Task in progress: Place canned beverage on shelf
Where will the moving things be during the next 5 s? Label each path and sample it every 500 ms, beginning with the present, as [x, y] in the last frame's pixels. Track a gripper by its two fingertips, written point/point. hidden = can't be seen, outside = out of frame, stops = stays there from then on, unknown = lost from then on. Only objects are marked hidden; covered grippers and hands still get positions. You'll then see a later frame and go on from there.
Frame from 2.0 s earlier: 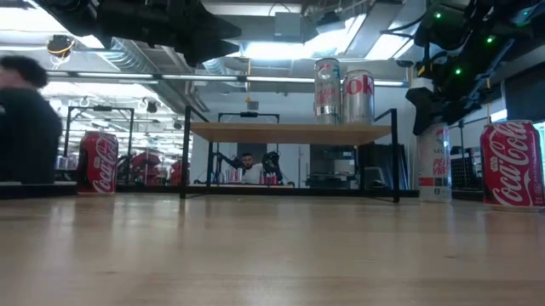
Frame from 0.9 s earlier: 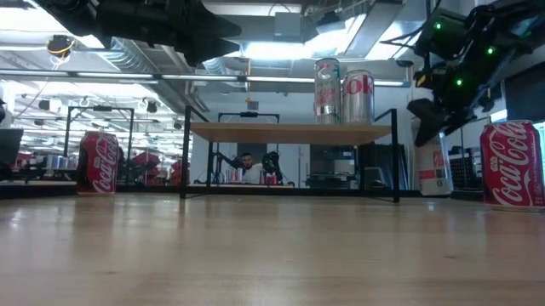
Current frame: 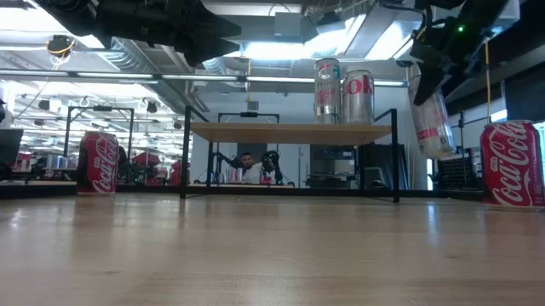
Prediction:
tall slim silver can: [432, 116] [419, 87] [382, 67] [330, 59] [329, 86] stops
robot's left gripper: [240, 47]/[241, 32] [240, 47]/[241, 32] [240, 47]/[241, 32] [240, 47]/[241, 33] [240, 47]/[241, 33] [240, 48]/[241, 33] [240, 47]/[241, 33] [241, 47]/[241, 32] [240, 53]/[241, 37] [188, 69]/[202, 69] [116, 102]/[136, 107]
robot's right gripper: [418, 102]/[430, 103] [412, 72]/[420, 79] [362, 32]/[371, 39] [323, 47]/[334, 49] [322, 73]/[334, 74] [320, 74]/[333, 75] [317, 77]/[335, 77] [316, 65]/[335, 66] [350, 2]/[363, 13] [349, 33]/[355, 40] [349, 49]/[353, 56]

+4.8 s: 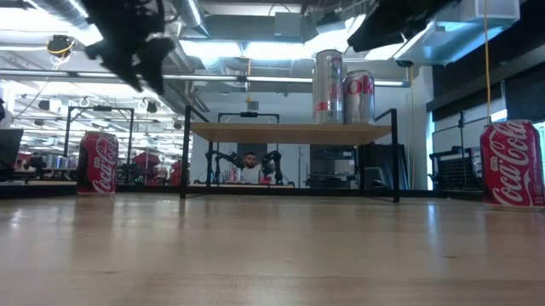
red Coca-Cola can: [97, 163] [97, 163] [96, 163] [96, 164] [98, 164] [103, 163] [107, 163] [107, 163] [108, 163] [112, 164] [118, 165]
robot's left gripper: [144, 91]/[162, 94] [106, 110]/[125, 116] [96, 127]/[114, 132] [88, 140]/[105, 146] [101, 134]/[118, 137] [113, 129]/[127, 130] [109, 126]/[127, 131] [108, 126]/[127, 132] [100, 145]/[122, 148] [98, 155]/[114, 157] [102, 155]/[117, 156]
robot's right gripper: [348, 46]/[354, 52] [351, 47]/[351, 56] [354, 54]/[353, 66] stops

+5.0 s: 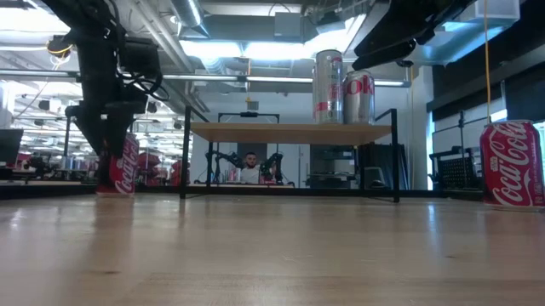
red Coca-Cola can: [118, 165] [115, 164] [118, 165] [117, 160] [146, 108] [194, 66] [257, 57] [275, 80] [285, 98] [291, 102] [290, 102]
robot's left gripper: [102, 155]/[117, 156] [106, 147]/[125, 149] [111, 155]/[128, 157] [113, 149]/[125, 149] [140, 111]/[147, 103] [192, 56]/[199, 43] [252, 54]/[264, 44] [267, 76]/[279, 69] [277, 97]/[288, 91] [282, 97]/[293, 91] [284, 97]/[297, 91]

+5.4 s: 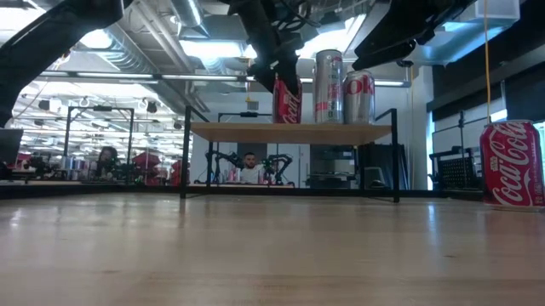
red Coca-Cola can: [513, 166] [513, 166] [513, 166] [513, 166] [513, 166] [513, 166] [513, 166] [513, 166] [513, 166] [510, 166] [492, 161]
robot's left gripper: [281, 96]/[295, 92] [283, 95]/[296, 90] [280, 90]/[294, 86] [277, 73]/[291, 68] [261, 27]/[272, 15] [260, 17]/[267, 3] [270, 58]/[268, 51] [268, 67]/[268, 58] [269, 65]/[269, 56] stops
robot's right gripper: [356, 56]/[354, 69] [356, 56]/[354, 69] [356, 56]/[354, 69] [356, 58]/[354, 70] [355, 61]/[353, 72] [357, 55]/[353, 72] [368, 51]/[367, 69] [453, 90]/[466, 89] [491, 125]/[503, 124] [498, 137]/[509, 136] [501, 151]/[510, 151]

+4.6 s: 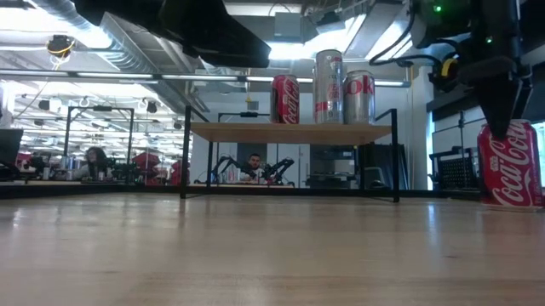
red Coca-Cola can: [509, 166] [488, 159] [455, 156] [404, 157] [370, 159] [373, 160] stops
robot's left gripper: [270, 63]/[270, 54] [270, 63]/[270, 53] [270, 63]/[270, 53] [270, 62]/[271, 52] [269, 65]/[270, 55] [268, 67]/[270, 55] [279, 70]/[285, 52] [337, 95]/[369, 86] [351, 107]/[392, 101] [355, 124]/[395, 116] [361, 151]/[400, 146]
robot's right gripper: [498, 138]/[509, 137] [499, 151]/[507, 151] [447, 124]/[454, 135] [399, 134]/[400, 141] [370, 141]/[372, 147] [380, 119]/[379, 129] [399, 65]/[394, 79] [385, 48]/[393, 55] [389, 82]/[398, 83] stops

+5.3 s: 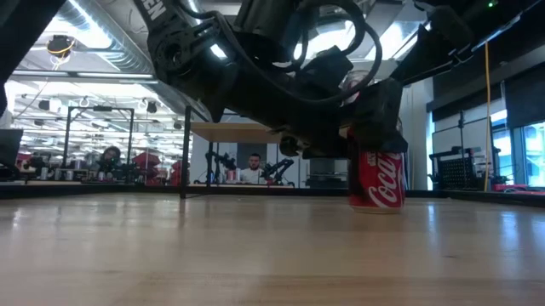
red Coca-Cola can: [376, 160] [354, 117] [332, 74] [308, 75] [297, 90] [295, 91] [293, 92] [291, 93] stops
robot's left gripper: [362, 157]/[401, 153] [371, 148]/[404, 145] [351, 56]/[376, 43] [301, 69]/[318, 65] [296, 86]/[310, 78] [290, 92]/[303, 85] [291, 90]/[307, 82] [291, 89]/[306, 82] [283, 94]/[303, 87] [281, 60]/[301, 48] [256, 22]/outside
robot's right gripper: [389, 82]/[398, 84] [389, 82]/[398, 84] [390, 84]/[398, 86] [394, 90]/[400, 93] [396, 92]/[400, 95] [396, 91]/[401, 96] [394, 90]/[400, 94] stops

